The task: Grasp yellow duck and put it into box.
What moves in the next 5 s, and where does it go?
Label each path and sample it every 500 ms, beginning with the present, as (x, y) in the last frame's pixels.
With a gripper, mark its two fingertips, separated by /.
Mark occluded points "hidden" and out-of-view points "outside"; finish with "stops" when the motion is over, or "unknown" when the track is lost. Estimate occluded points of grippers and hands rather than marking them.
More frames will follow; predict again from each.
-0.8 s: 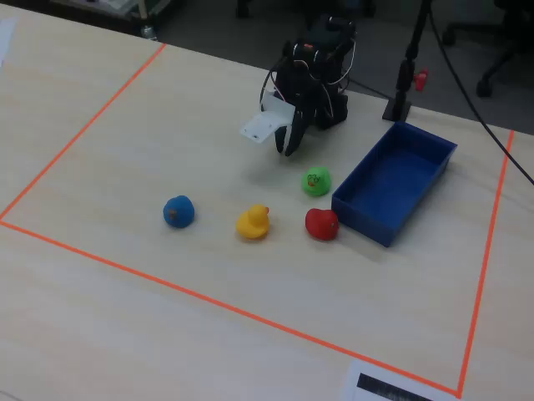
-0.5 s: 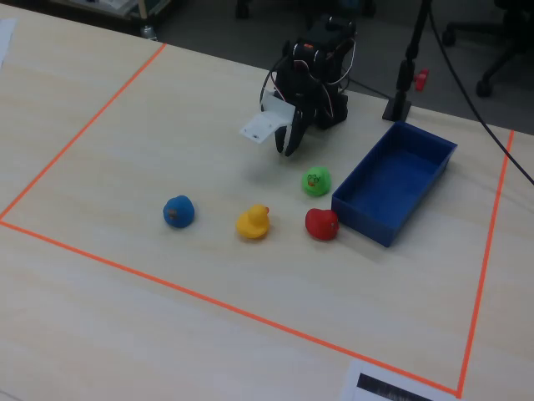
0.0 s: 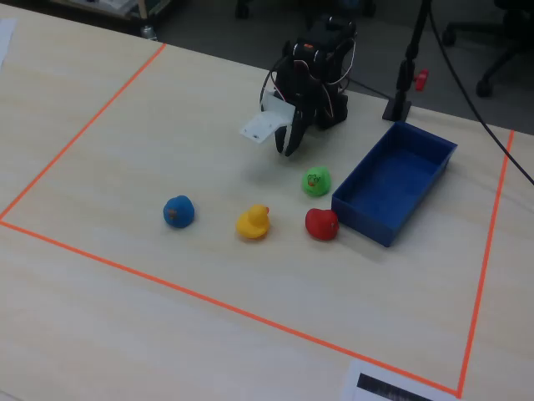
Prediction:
yellow rubber duck: (253, 222) (253, 222) (253, 222) (253, 222) (253, 222) (253, 222) (275, 209) (330, 177) (385, 145) (392, 157) (398, 175)
black robot gripper: (280, 153)/(287, 156) (280, 153)/(288, 156) (280, 153)/(287, 156) (276, 146)/(293, 152) (263, 159)/(297, 174) (249, 200)/(282, 220) (265, 199)/(293, 217) (320, 169)/(343, 182) (375, 139)/(394, 147) (351, 137)/(402, 143) (270, 155)/(300, 165)

